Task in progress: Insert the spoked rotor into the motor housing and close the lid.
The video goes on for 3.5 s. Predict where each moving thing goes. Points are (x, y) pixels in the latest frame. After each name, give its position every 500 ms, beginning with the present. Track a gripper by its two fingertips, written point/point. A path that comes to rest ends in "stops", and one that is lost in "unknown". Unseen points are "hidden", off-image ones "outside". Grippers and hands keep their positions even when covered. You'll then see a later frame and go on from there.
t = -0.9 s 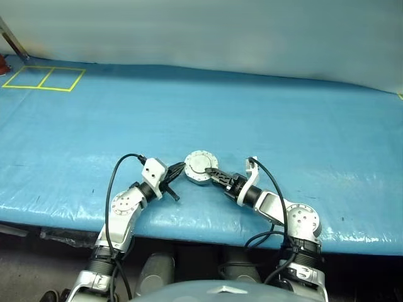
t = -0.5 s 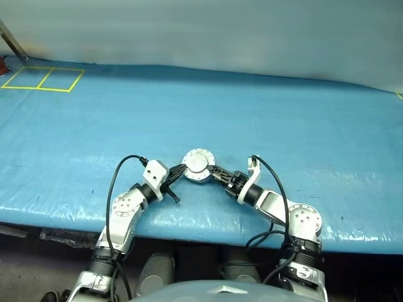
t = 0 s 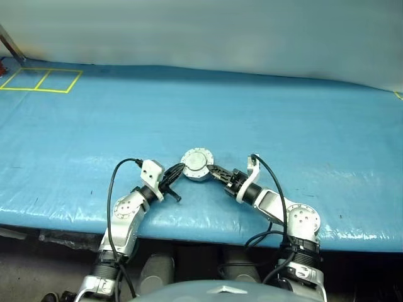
silver motor housing: (197, 164) (205, 143) (195, 142) (186, 147) (180, 152) (128, 152) (105, 152) hidden
left gripper: (185, 164)/(184, 167) (168, 148)/(167, 152) (175, 145)/(174, 151) (178, 143)/(176, 151) (181, 143)/(179, 153) (127, 141)/(129, 150) (108, 132)/(119, 143) (125, 109)/(156, 125)
right gripper: (207, 165)/(208, 172) (215, 147)/(215, 154) (206, 145)/(208, 152) (198, 149)/(201, 157) (194, 149)/(198, 158) (205, 136)/(207, 141) (216, 134)/(214, 139) (244, 128)/(227, 129)

